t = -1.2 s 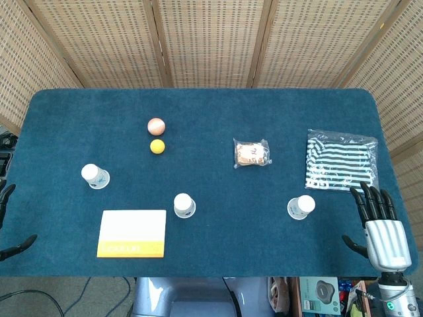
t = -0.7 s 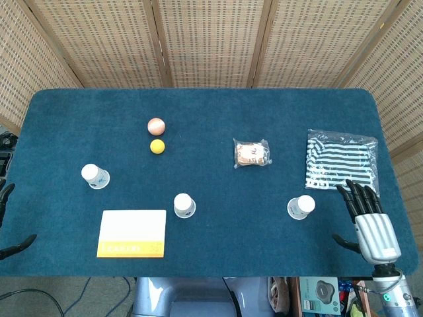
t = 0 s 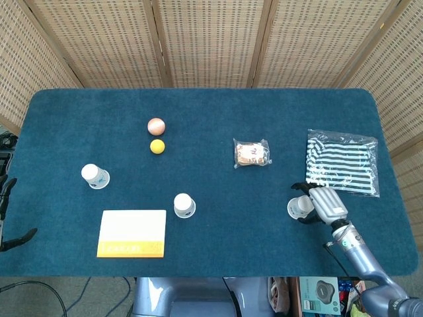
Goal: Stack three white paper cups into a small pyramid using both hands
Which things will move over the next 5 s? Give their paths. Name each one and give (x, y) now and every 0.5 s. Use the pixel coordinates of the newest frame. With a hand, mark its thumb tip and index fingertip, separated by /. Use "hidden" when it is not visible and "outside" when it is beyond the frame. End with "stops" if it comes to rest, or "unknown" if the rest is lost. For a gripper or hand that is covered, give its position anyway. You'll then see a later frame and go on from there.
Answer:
white paper cup: (301, 207) (299, 210) (257, 210) (221, 207) (208, 206) stops
left robot hand: (36, 229)/(16, 179) (37, 229)/(18, 179) (39, 230)/(20, 179) (38, 230)/(20, 179) (38, 230)/(20, 178) (37, 229)/(20, 177) (41, 224)/(25, 173) (61, 207)/(53, 156) (82, 195)/(83, 151) (92, 190)/(93, 158) (95, 184)/(94, 162)
right robot hand: (298, 219)/(291, 188) (294, 215)/(291, 196) (254, 218)/(246, 199) (218, 215)/(207, 197) (207, 218)/(189, 191) (215, 215)/(189, 178) (246, 205)/(224, 165) (316, 210)/(310, 166) (339, 225)/(341, 180) stops

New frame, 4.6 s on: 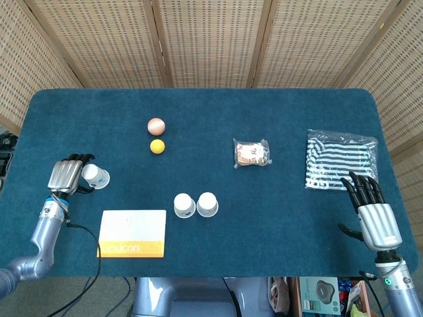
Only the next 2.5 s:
white paper cup: (95, 176) (94, 176) (135, 179) (175, 185) (194, 195) (199, 195)
left robot hand: (93, 189)/(94, 158) (96, 182)/(94, 163) (134, 187)/(138, 166) (173, 194)/(181, 172) (191, 203)/(200, 181) (193, 206)/(210, 175)
right robot hand: (338, 225)/(342, 178) (340, 223)/(344, 178) (342, 223)/(348, 177) (344, 223)/(351, 176) (346, 222)/(355, 175) (348, 221)/(357, 174)

